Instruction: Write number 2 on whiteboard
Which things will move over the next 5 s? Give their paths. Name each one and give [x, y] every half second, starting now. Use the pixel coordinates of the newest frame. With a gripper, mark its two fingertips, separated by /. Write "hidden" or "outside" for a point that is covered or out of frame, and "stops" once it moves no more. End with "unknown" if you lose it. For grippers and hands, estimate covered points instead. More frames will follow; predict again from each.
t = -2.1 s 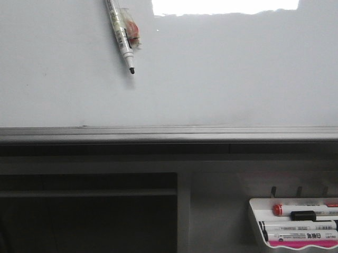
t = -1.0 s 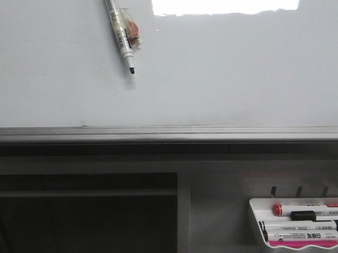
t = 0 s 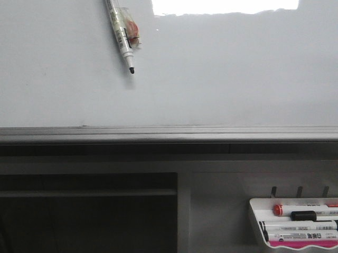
white marker with taped red magnet: [121, 30] [121, 30] [121, 30] [135, 39] [151, 51] [167, 63] [174, 55] [173, 55] [174, 41] [175, 23] [189, 16]
left gripper: outside outside [121, 15]/[87, 34] [129, 42]/[102, 53] [140, 75]/[121, 76] [151, 109]/[140, 100] [160, 100]/[150, 91] [159, 98]/[150, 89] outside outside outside
right gripper: outside outside outside outside outside outside [209, 21]/[189, 0] [196, 37]/[166, 11] outside outside outside

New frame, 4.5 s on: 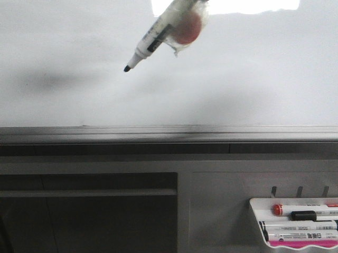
white marker with taped red magnet: [175, 23] [189, 16] [202, 8] [223, 20] [245, 37] [238, 59] [226, 46] [210, 11] [199, 10] [203, 13] [160, 13]
left gripper: outside outside outside outside outside outside outside outside [180, 6]/[147, 5] [196, 22]/[174, 18] [158, 19]/[139, 16]
right gripper: outside outside outside outside [257, 21]/[252, 9] [247, 43]/[242, 31] outside outside outside outside outside

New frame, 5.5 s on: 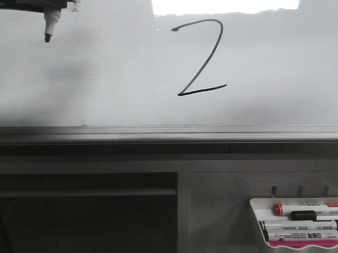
white marker with taped red magnet: [55, 8] [112, 34] [106, 53] stops
left gripper: [64, 4]/[44, 7] [143, 18]/[105, 43] [136, 27]/[121, 52] outside outside outside outside outside outside outside outside

